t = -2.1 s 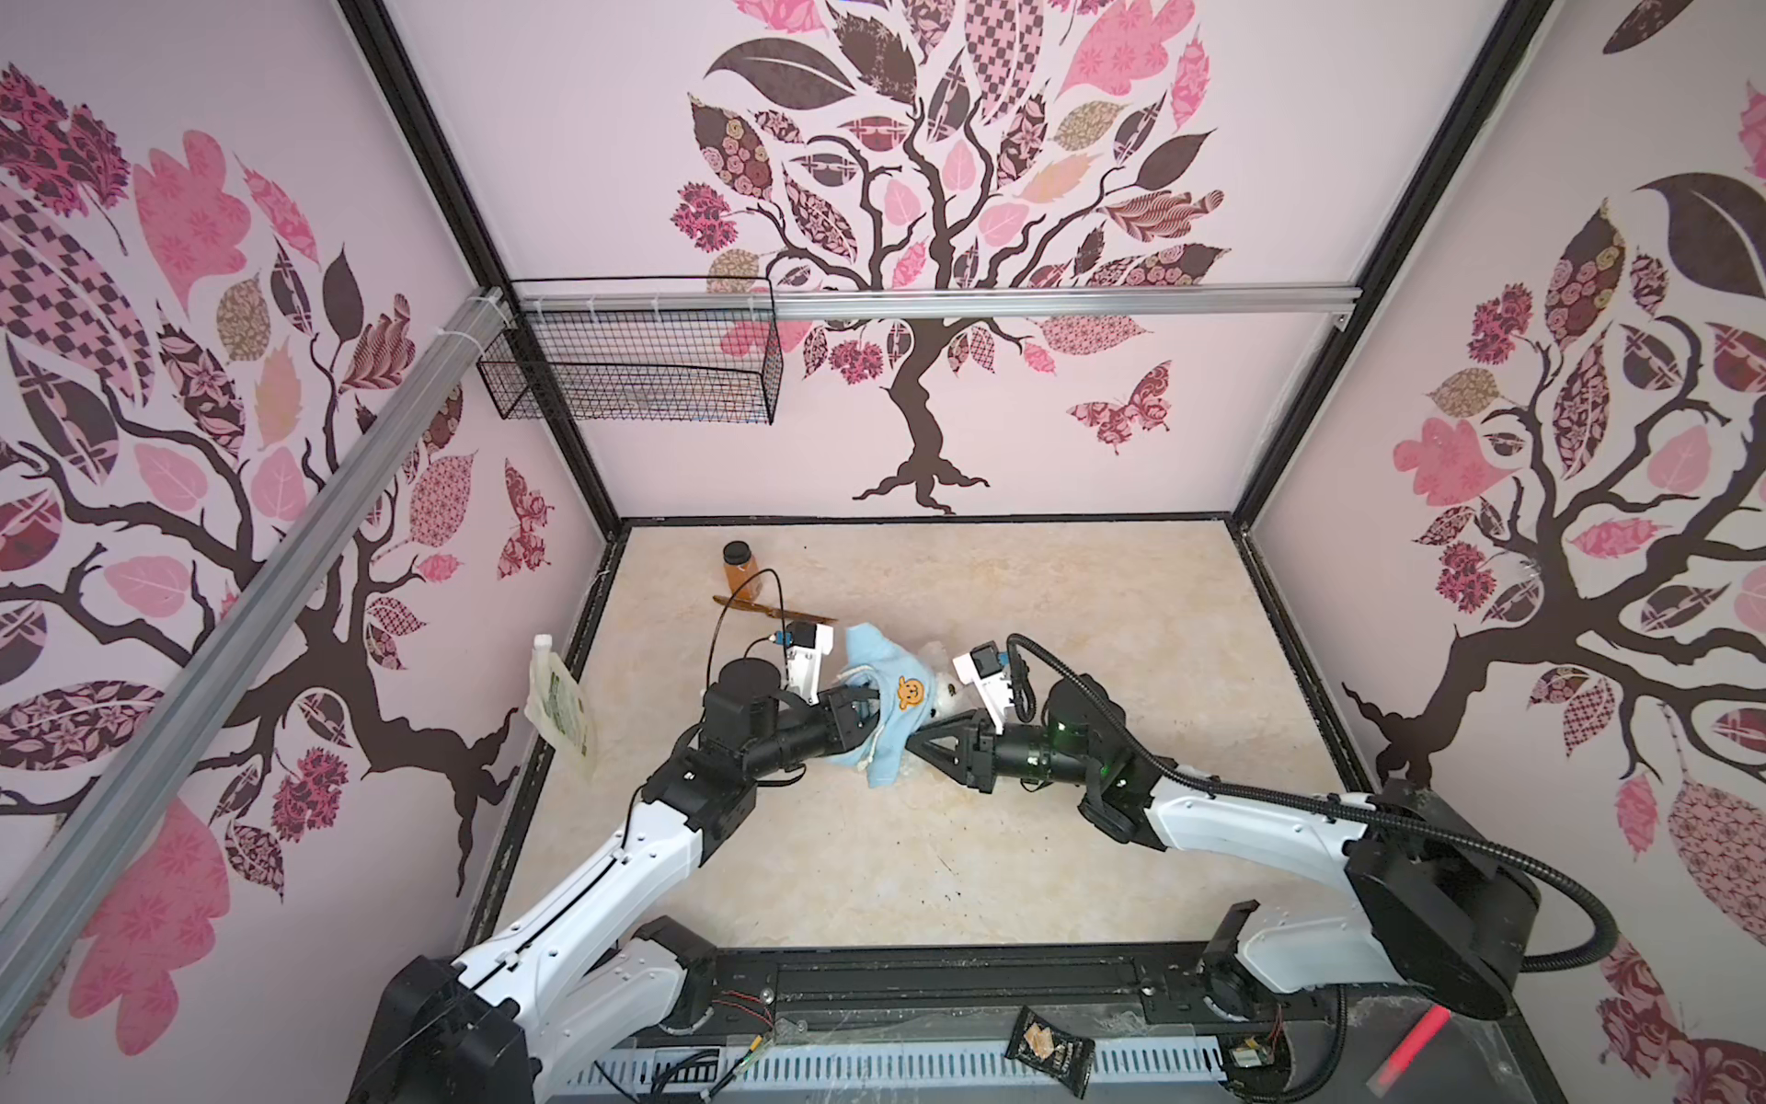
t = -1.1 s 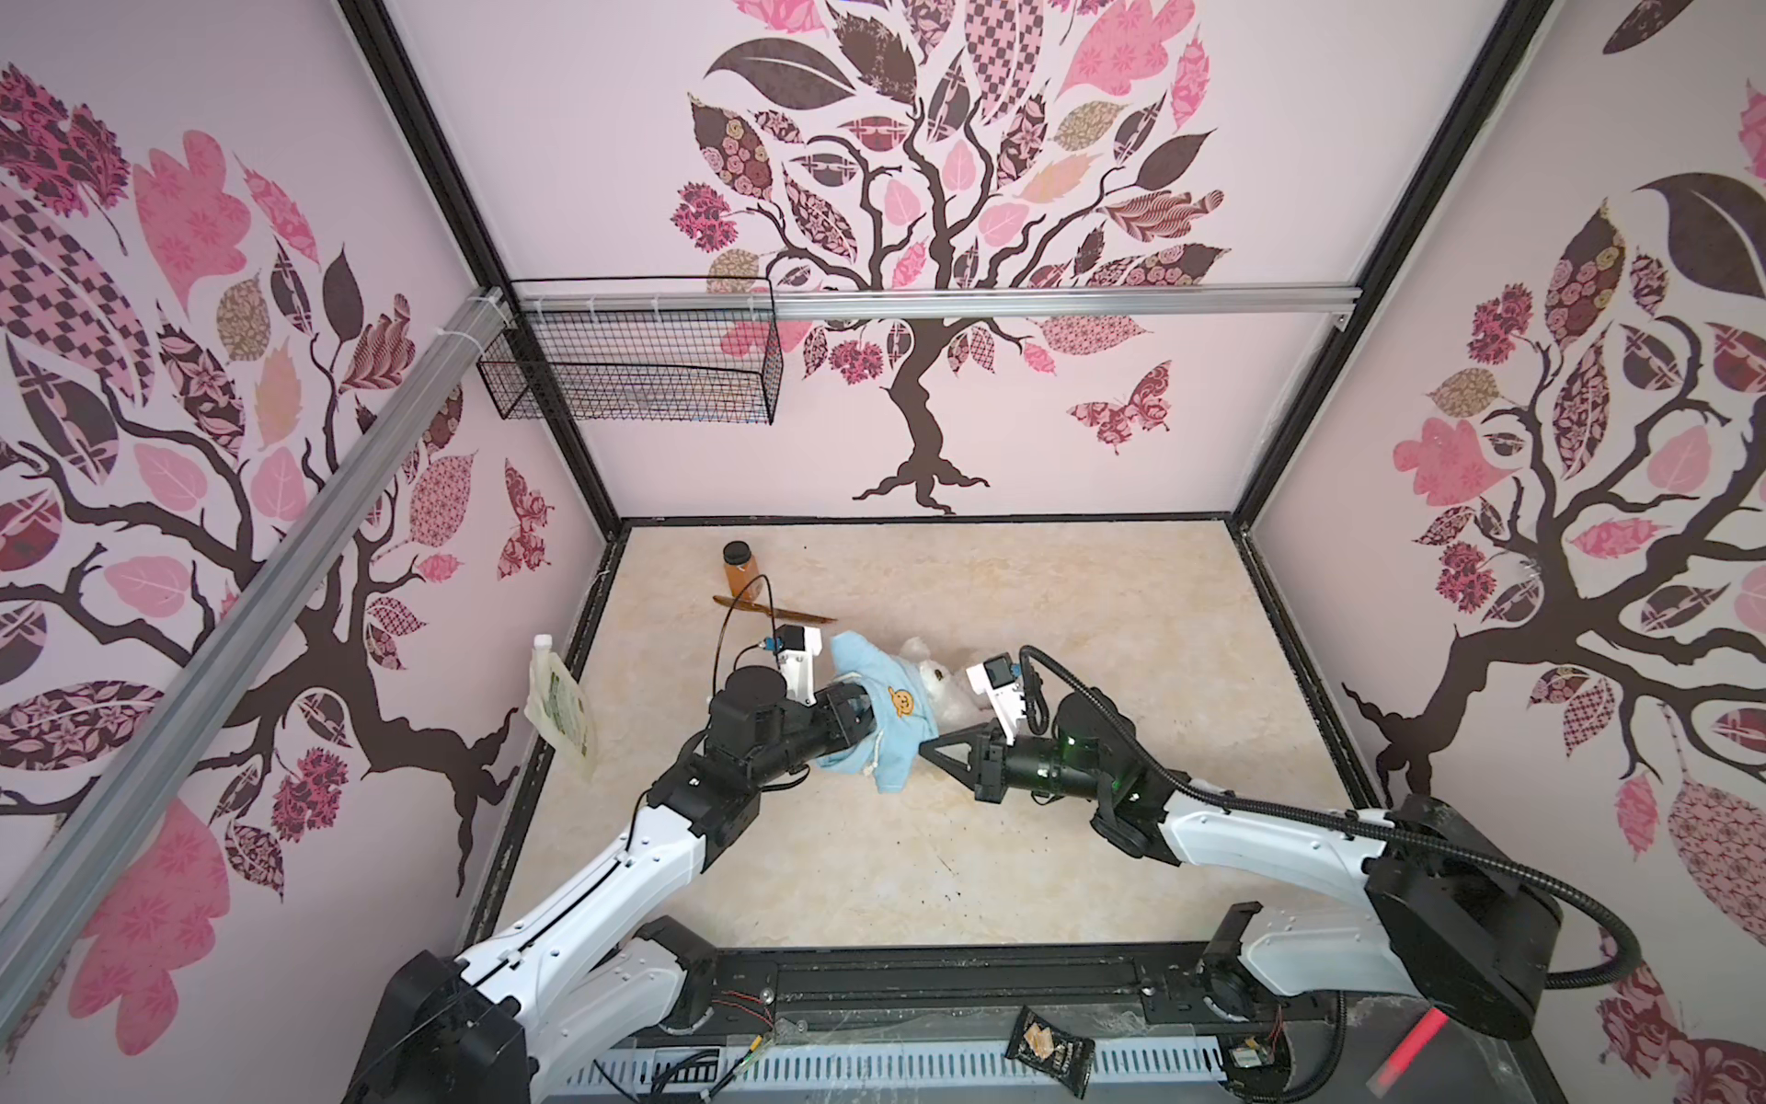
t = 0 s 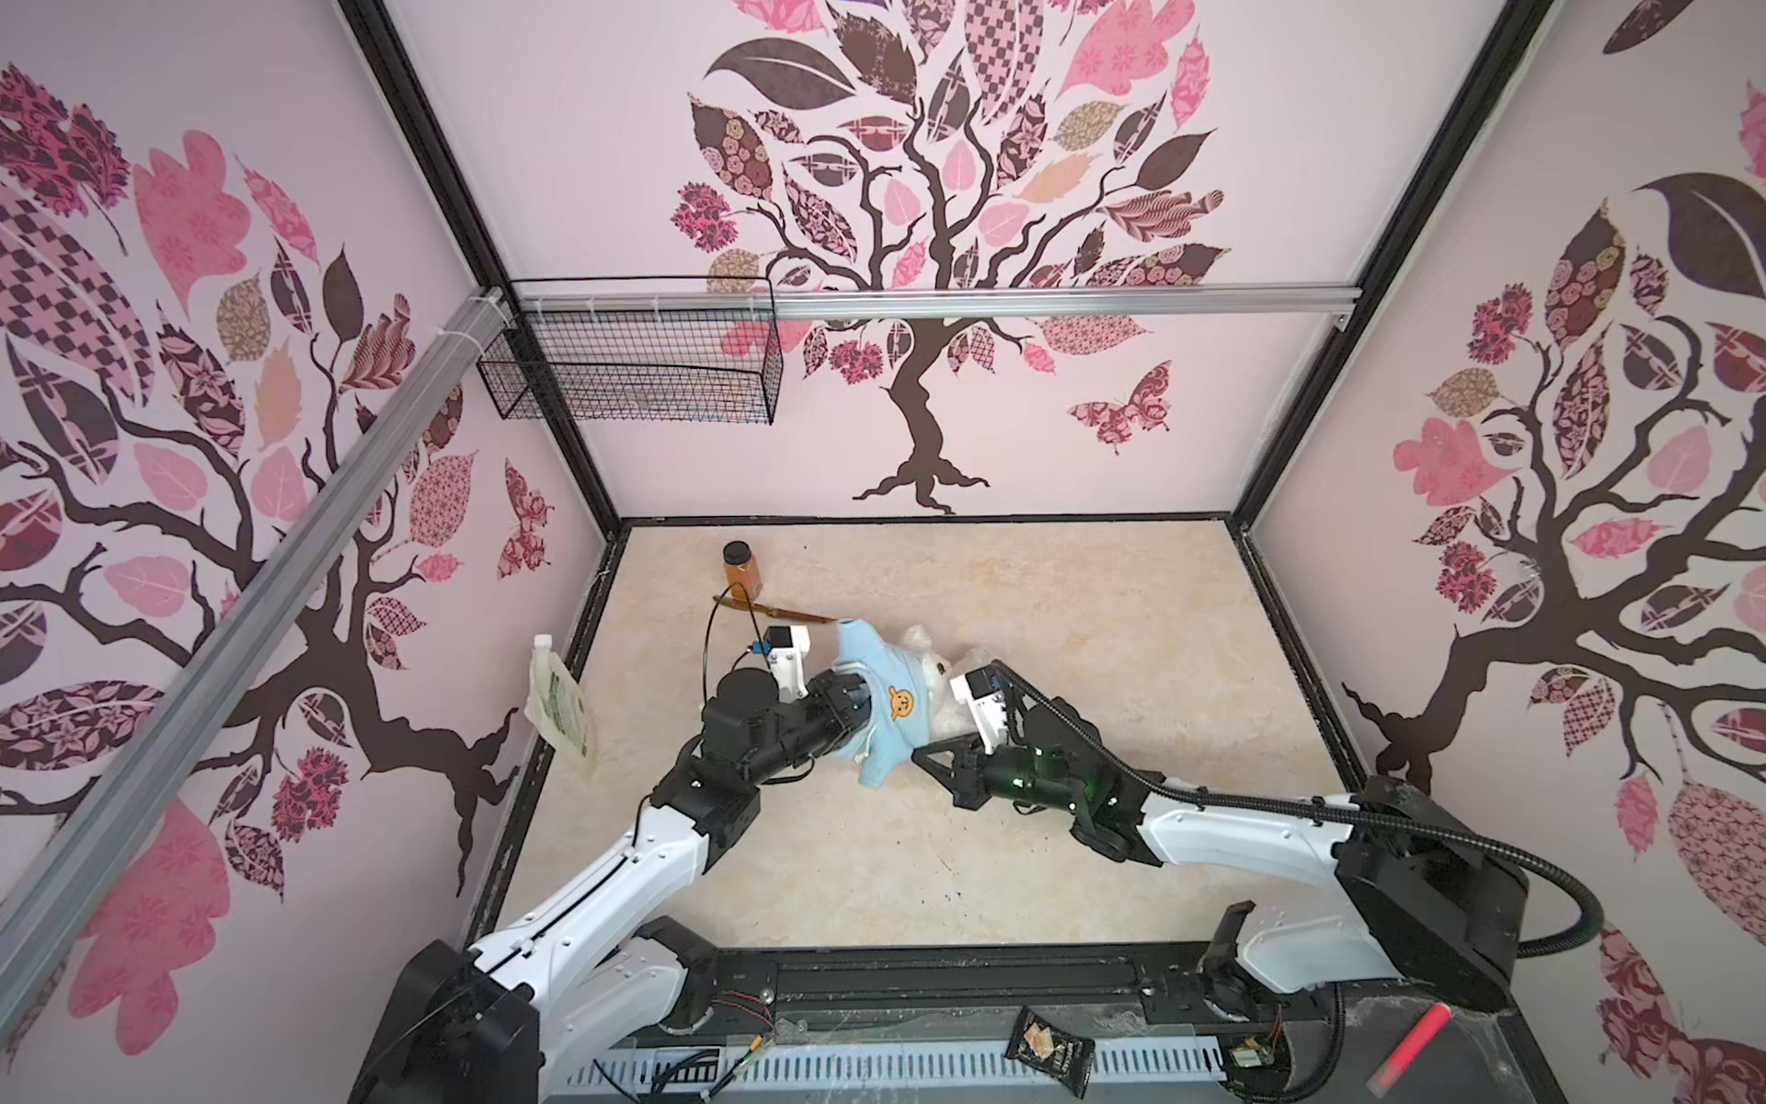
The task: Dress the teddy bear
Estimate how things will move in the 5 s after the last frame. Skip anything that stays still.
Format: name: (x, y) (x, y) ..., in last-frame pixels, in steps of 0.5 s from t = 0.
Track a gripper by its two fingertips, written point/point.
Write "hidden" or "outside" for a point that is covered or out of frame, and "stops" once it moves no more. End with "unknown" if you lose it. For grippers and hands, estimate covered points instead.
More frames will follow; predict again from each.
white teddy bear: (916, 696) (919, 699) (932, 704) (945, 713) (958, 724) (960, 726) (955, 731) (952, 729) (938, 712) stops
light blue hoodie: (880, 701) (887, 712) (901, 730) (908, 740) (908, 740) (908, 745) (908, 753) (924, 742) (902, 707) stops
robot's left gripper: (881, 680)/(882, 679) (875, 689)/(876, 687) (878, 724)/(880, 723) (889, 722)/(891, 723) (898, 733)/(899, 736) (901, 741)/(902, 743) (897, 753)/(898, 755) (895, 749)/(897, 752) (878, 702)/(881, 703) stops
robot's right gripper: (913, 757)/(914, 757) (950, 730)/(951, 730) (970, 729)/(971, 729) (982, 754)/(994, 747) (958, 706)/(969, 699) (940, 723)/(947, 720) (942, 711)/(943, 710) (984, 714)/(984, 714) (998, 692)/(1007, 692) (948, 759)/(956, 748) (932, 754)/(939, 745)

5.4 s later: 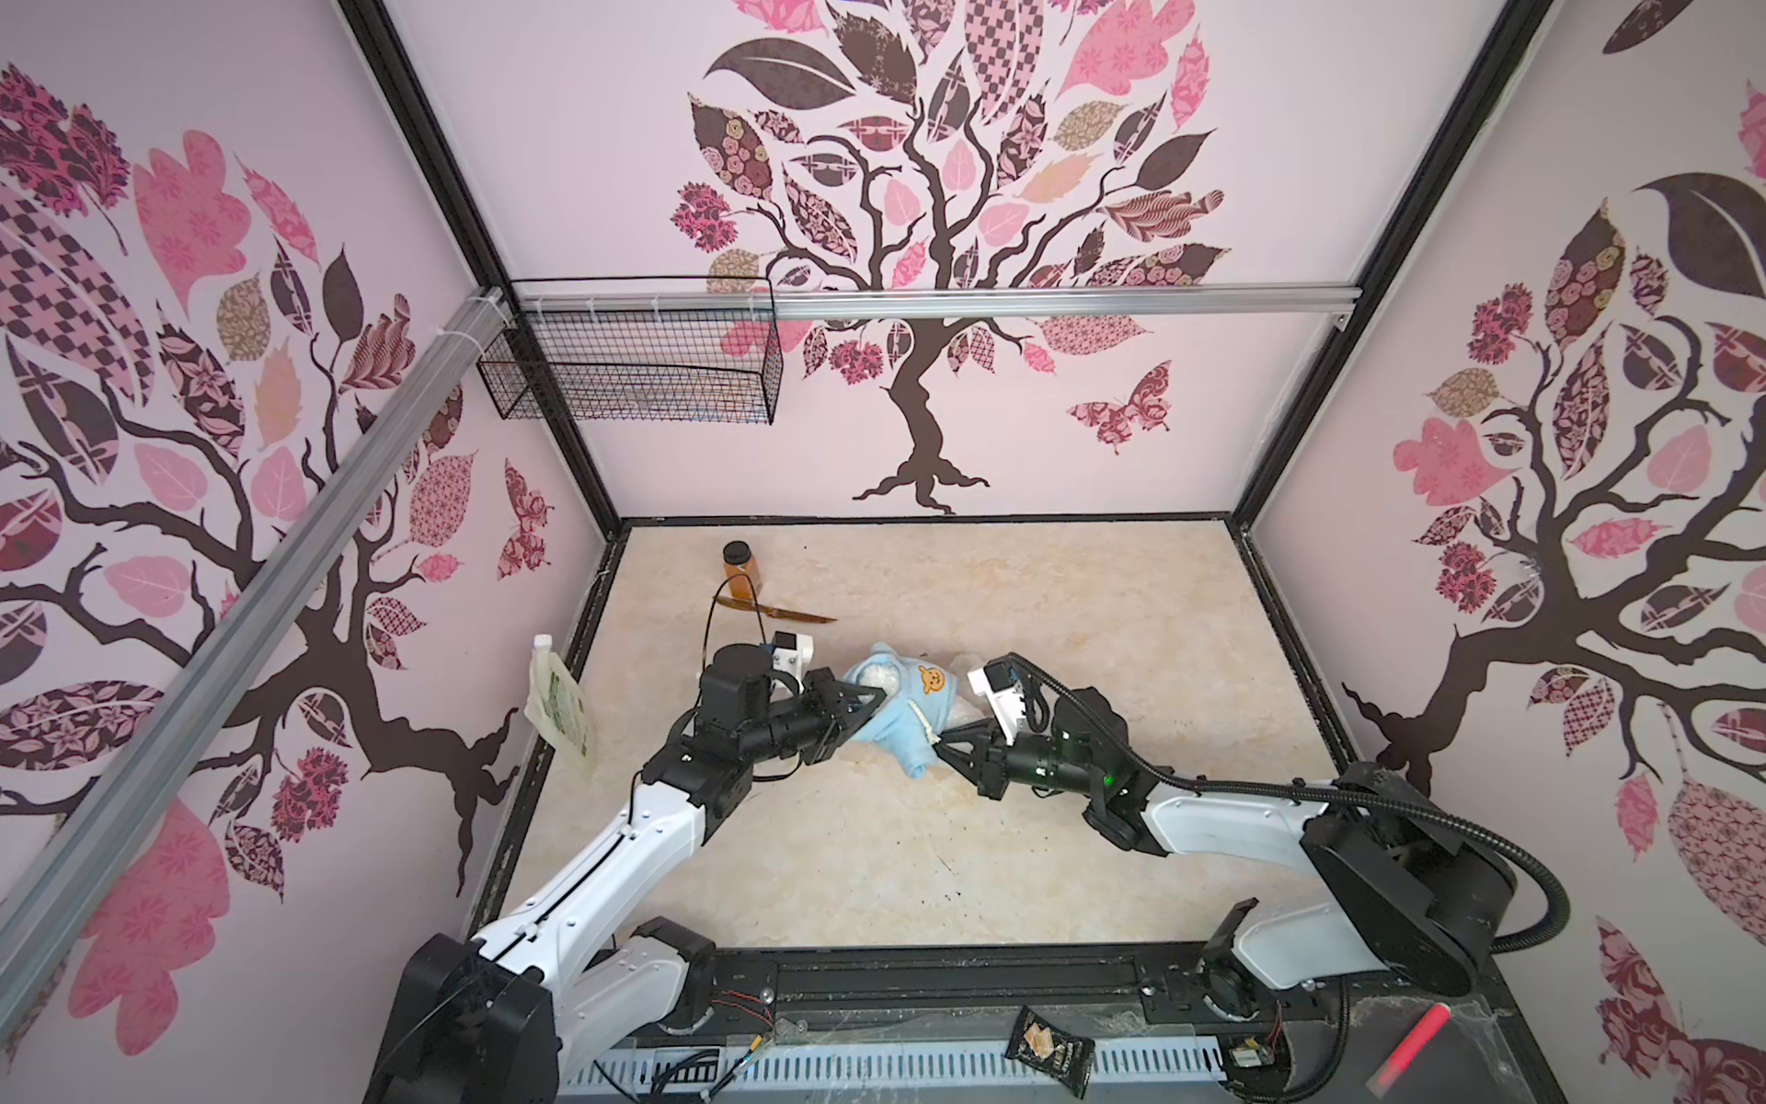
white teddy bear: (922, 704) (931, 696) (946, 693) (953, 696) (948, 704) (950, 721) (958, 741) (975, 747) (992, 753) stops
light blue hoodie: (905, 707) (912, 696) (929, 696) (937, 706) (926, 718) (923, 736) (928, 753) (946, 752) (965, 751) (960, 757) (955, 763)
robot's left gripper: (883, 699)/(884, 697) (884, 682)/(885, 680) (882, 697)/(883, 695) (889, 714)/(890, 713) (890, 720)/(892, 722) (891, 755)/(891, 758) (895, 762)/(895, 765) (907, 804)/(908, 808) (905, 797)/(905, 801) (903, 808)/(903, 811) (904, 815)/(903, 819)
robot's right gripper: (927, 744)/(929, 741) (954, 736)/(955, 735) (997, 721)/(998, 721) (1006, 728)/(1007, 728) (1008, 742)/(1028, 732) (984, 711)/(992, 707) (956, 739)/(962, 737) (1003, 710)/(1005, 710) (1036, 721)/(1036, 722) (1011, 725)/(1016, 725) (1011, 706)/(1028, 693)

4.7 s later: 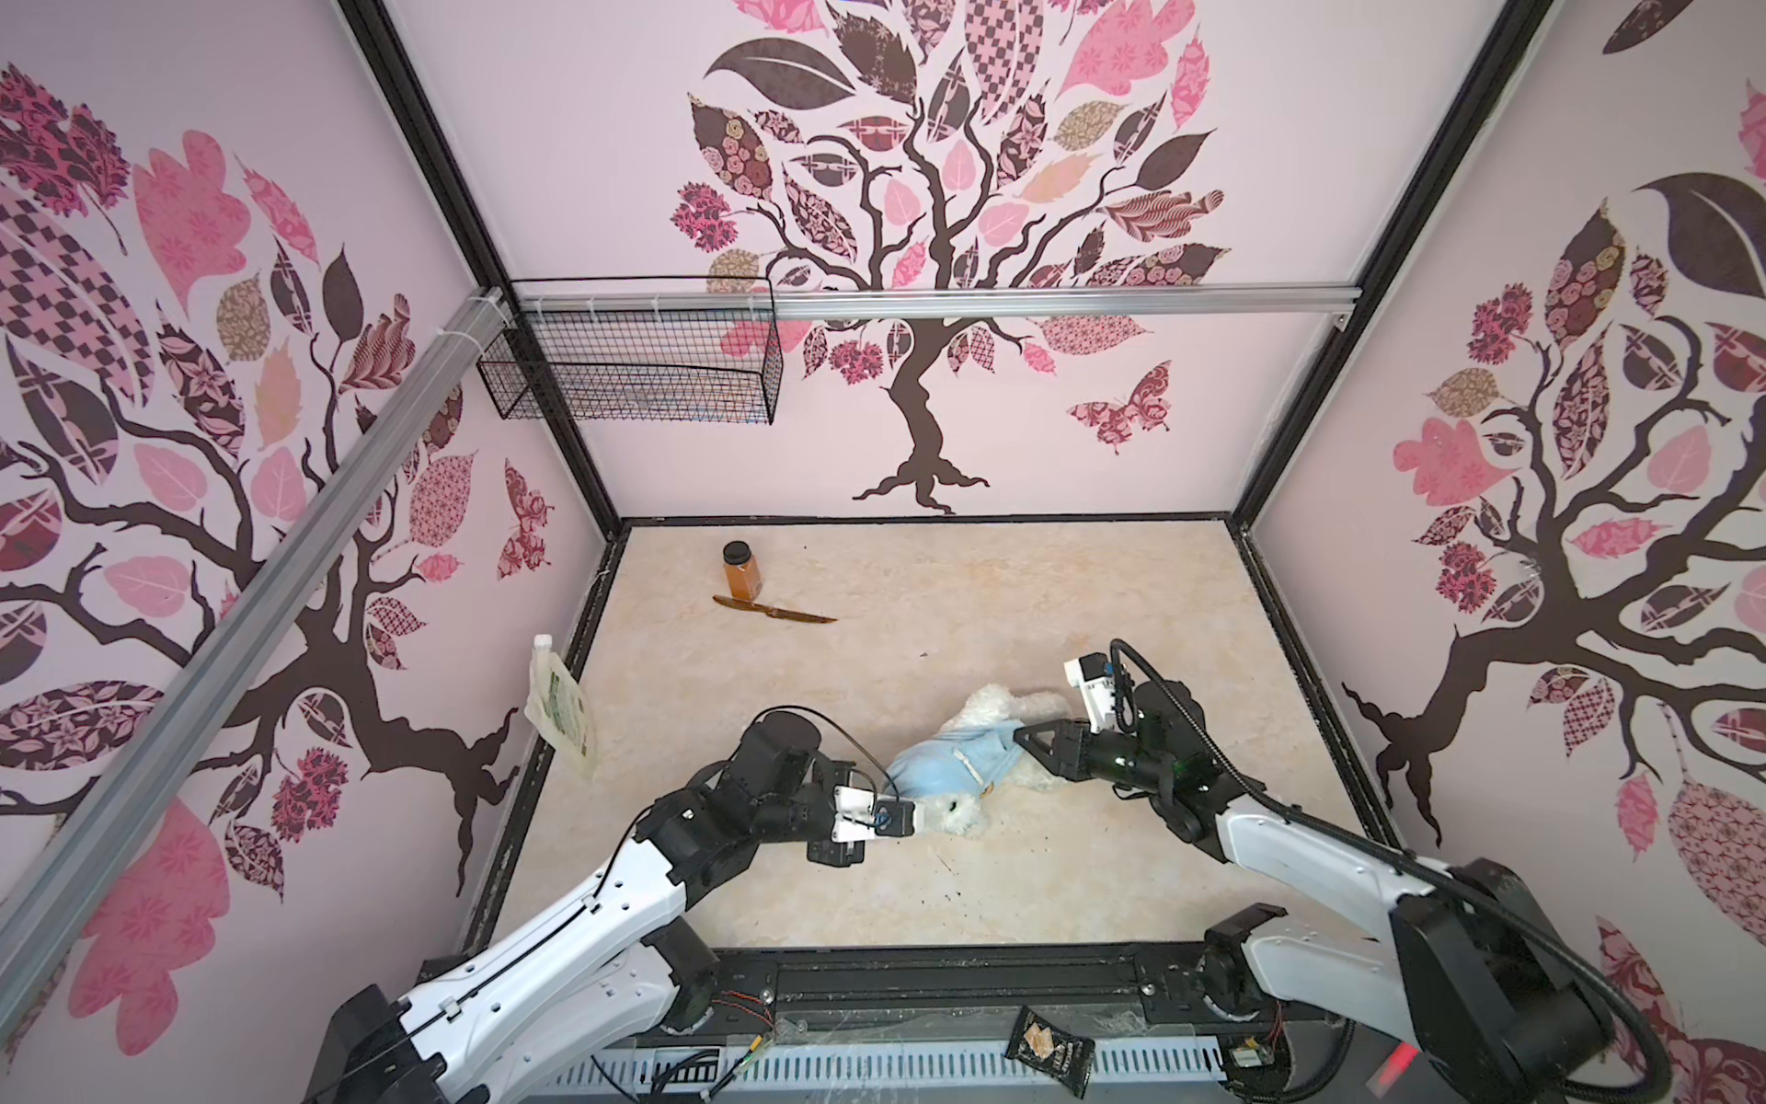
white teddy bear: (988, 759) (986, 763) (982, 768) (976, 771) (971, 772) (932, 723) (918, 697) (927, 701) (933, 701) (963, 712) (968, 719)
light blue hoodie: (958, 759) (953, 766) (948, 765) (951, 769) (957, 778) (925, 746) (914, 725) (924, 724) (927, 720) (976, 723) (961, 723)
robot's left gripper: (903, 811)/(903, 815) (904, 817)/(903, 820) (898, 817)/(898, 821) (903, 788)/(903, 791) (906, 792)/(906, 795) (869, 701)/(872, 701) (878, 700)/(880, 699) (889, 699)/(891, 697) (885, 688)/(886, 686) (905, 710)/(909, 705) (895, 716)/(920, 693)
robot's right gripper: (1016, 733)/(1026, 732) (948, 752)/(969, 718) (919, 765)/(922, 760) (943, 728)/(945, 726) (985, 684)/(999, 681) (952, 751)/(969, 730) (914, 791)/(928, 774) (918, 743)/(922, 740) (959, 772)/(976, 757) (1013, 704)/(1029, 704) (999, 715)/(1011, 715)

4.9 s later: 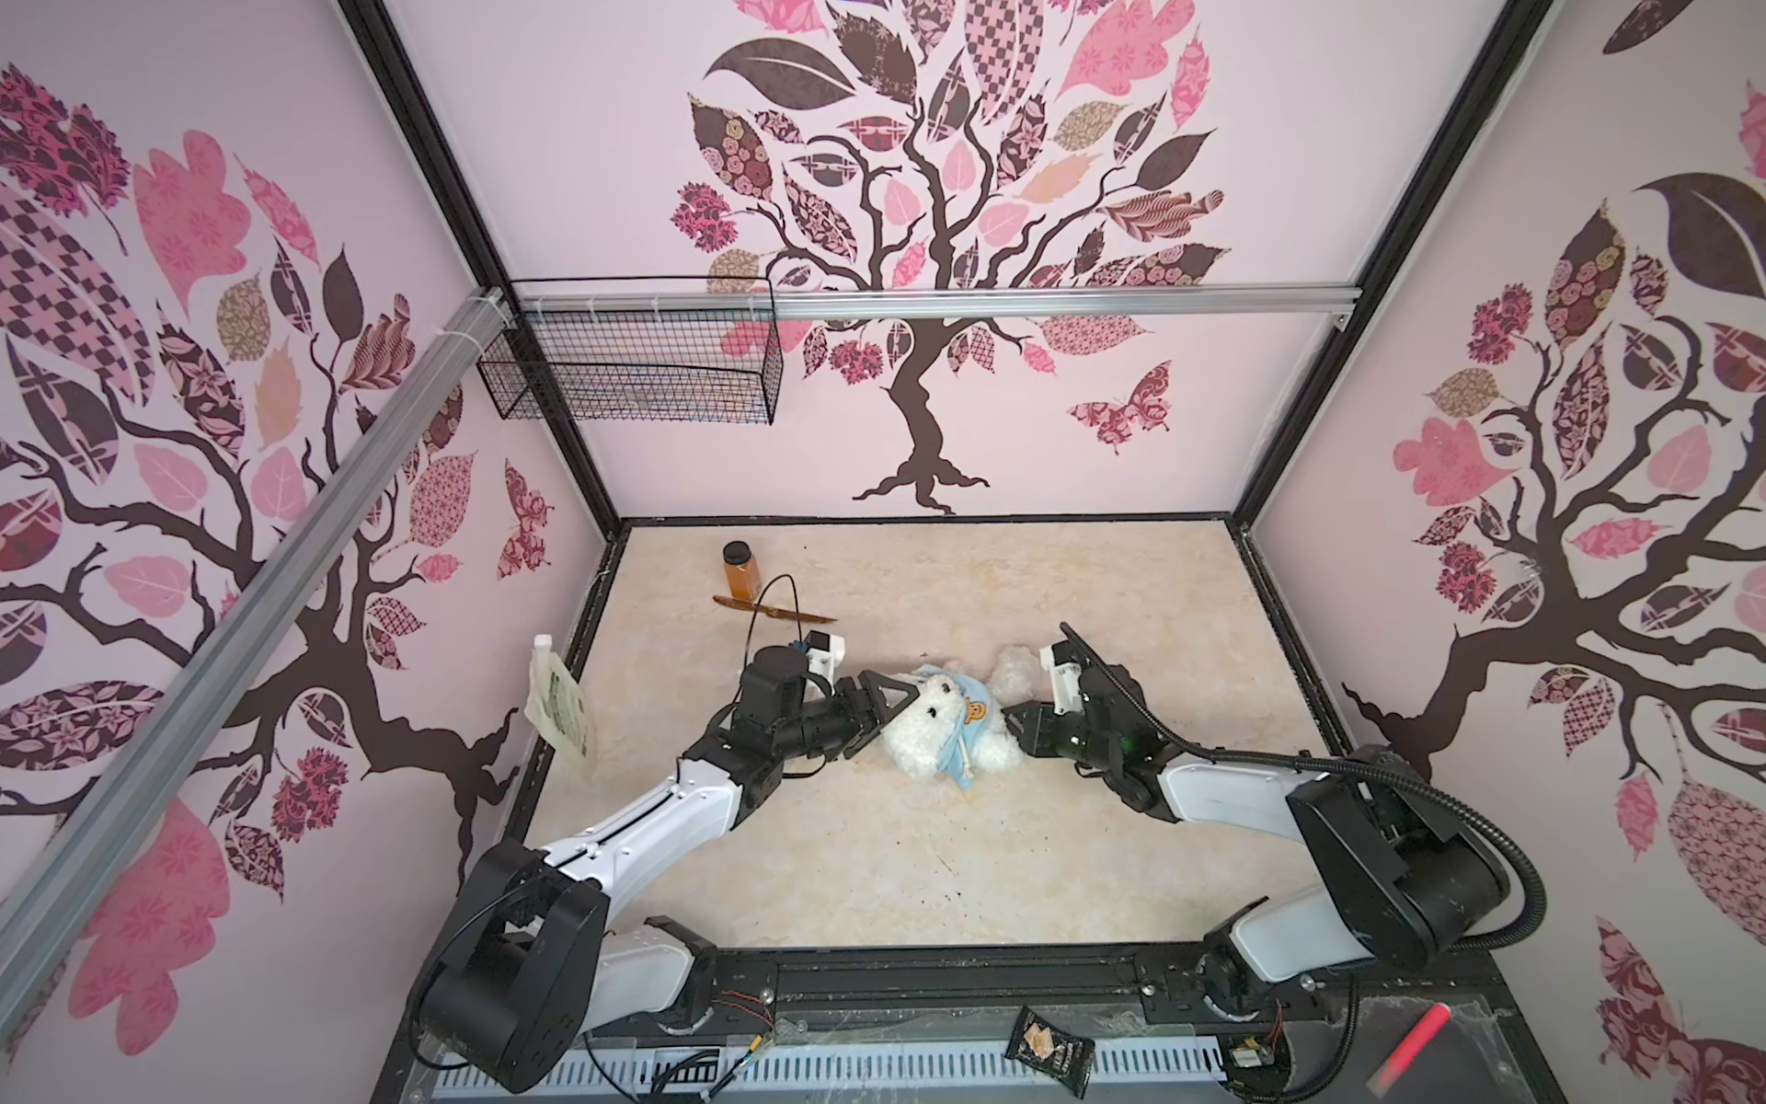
light blue hoodie: (963, 723) (954, 723) (951, 725) (958, 728) (967, 723) (976, 713) (981, 704) (988, 707) (998, 710) (978, 712) (981, 719)
robot's left gripper: (893, 716)/(917, 693) (895, 721)/(905, 713) (885, 711)/(886, 709) (891, 708)/(892, 705) (906, 704)/(907, 701) (913, 703)/(914, 701) (915, 705)/(915, 703) (898, 719)/(900, 717) (893, 714)/(896, 715) (904, 693)/(907, 694) (915, 701)/(918, 702)
robot's right gripper: (1000, 714)/(1012, 715) (996, 718)/(1013, 718) (1003, 755)/(1018, 746) (988, 788)/(996, 780) (968, 765)/(976, 756) (972, 740)/(983, 731) (984, 725)/(986, 724) (1042, 709)/(1043, 709) (1076, 708)/(1077, 708) (1033, 733)/(1043, 732) (1013, 719)/(1026, 718)

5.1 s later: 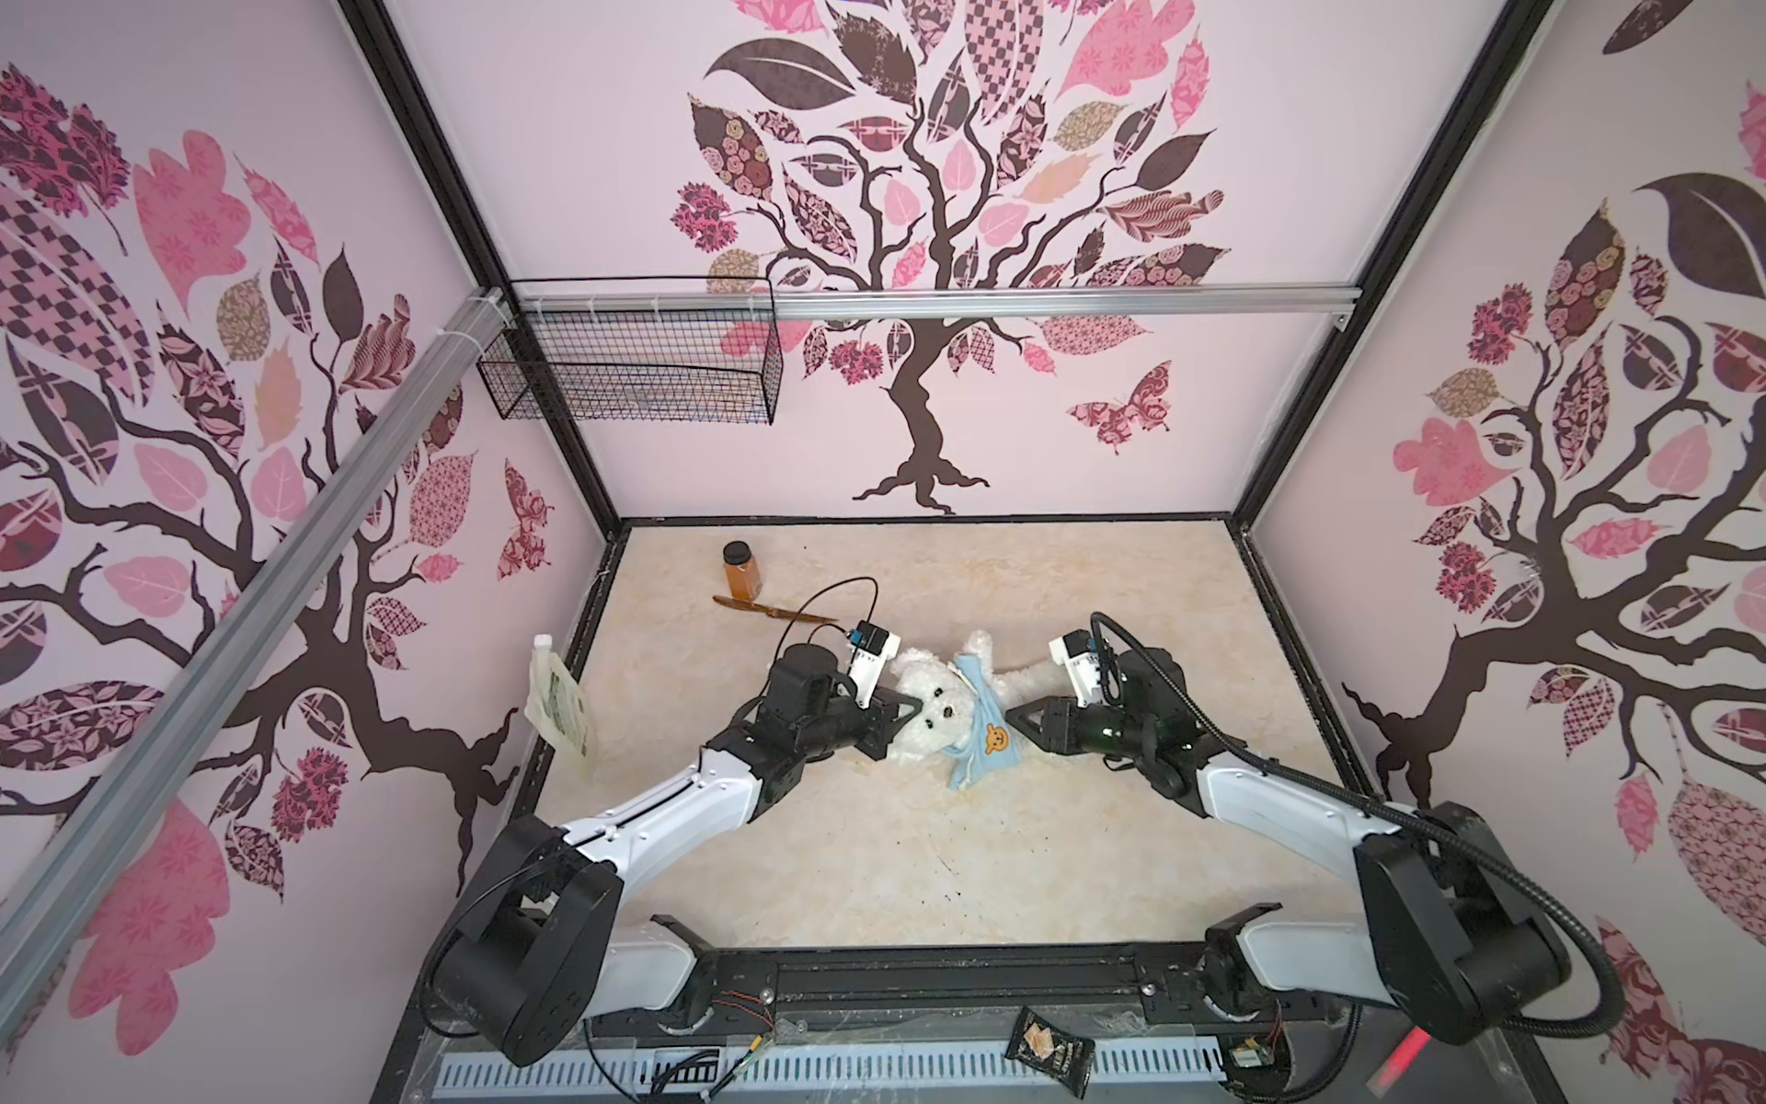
white teddy bear: (977, 704) (977, 709) (987, 731) (975, 754) (978, 761) (979, 755) (980, 749) (988, 742) (999, 734) (994, 737) (985, 753)
light blue hoodie: (982, 720) (982, 723) (999, 738) (976, 766) (974, 766) (976, 760) (977, 757) (990, 742) (1007, 723) (1006, 731) (992, 755)
robot's left gripper: (916, 701)/(918, 703) (919, 704)/(922, 705) (924, 728)/(926, 731) (904, 752)/(906, 755) (906, 744)/(907, 747) (910, 738)/(911, 741) (911, 741)/(913, 744) (918, 758)/(919, 762) (919, 755)/(920, 759) (913, 736)/(914, 739) (910, 743)/(911, 747)
robot's right gripper: (1007, 715)/(1018, 715) (996, 713)/(999, 714) (1048, 686)/(1049, 686) (1112, 669)/(1113, 670) (1036, 708)/(1041, 707) (1006, 746)/(1012, 743) (990, 736)/(995, 732) (1015, 701)/(1016, 701) (1049, 691)/(1050, 692) (1058, 691)/(1059, 692) (1042, 688)/(1055, 689)

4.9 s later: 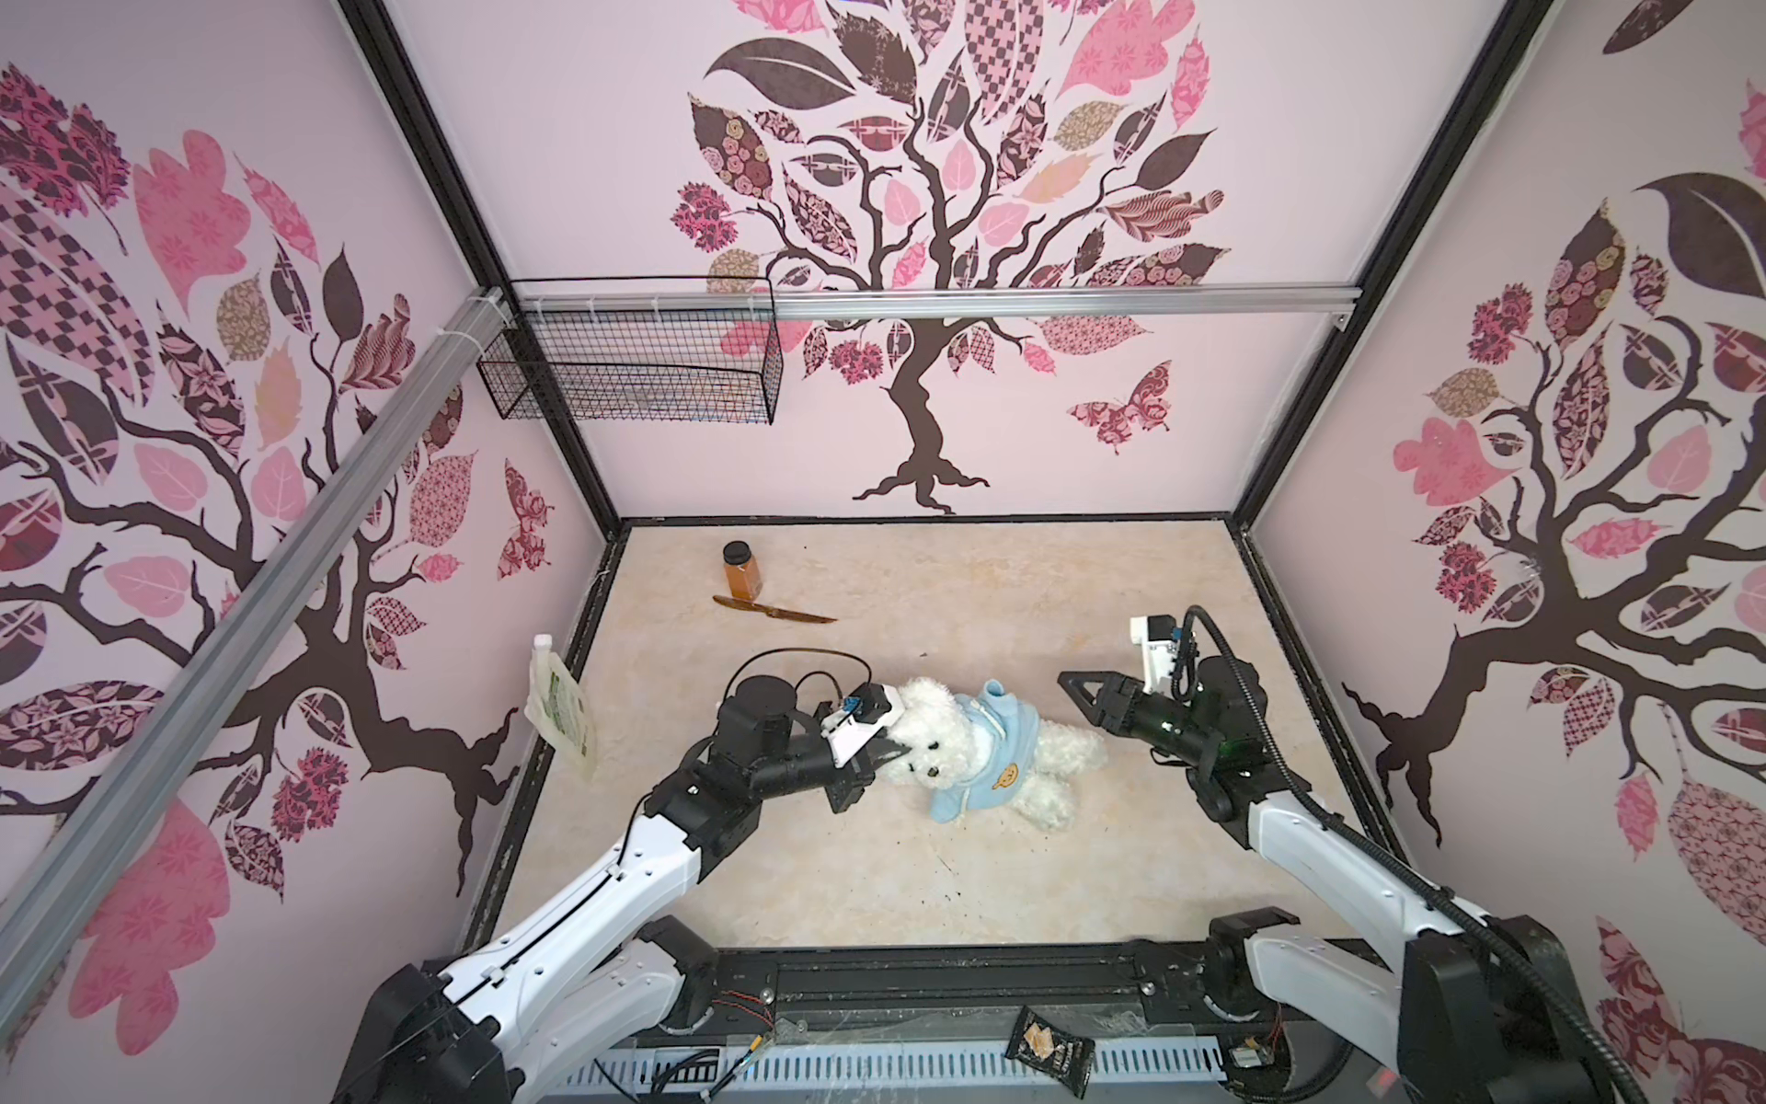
robot's left gripper: (909, 740)/(910, 743) (913, 745)/(914, 748) (913, 744)/(914, 748) (911, 742)/(913, 746) (903, 726)/(905, 729) (905, 731)/(907, 733) (907, 722)/(915, 721) (901, 746)/(940, 742) (904, 782)/(957, 799) (908, 775)/(957, 792) (912, 759)/(920, 759)
robot's right gripper: (1058, 677)/(1071, 680) (1036, 709)/(1048, 709) (1035, 734)/(1041, 734) (1057, 724)/(1058, 725) (1072, 716)/(1073, 716) (1025, 713)/(1032, 715) (1037, 698)/(1056, 698) (1024, 728)/(1040, 730) (1022, 727)/(1037, 728) (1022, 727)/(1037, 728) (1034, 712)/(1053, 711)

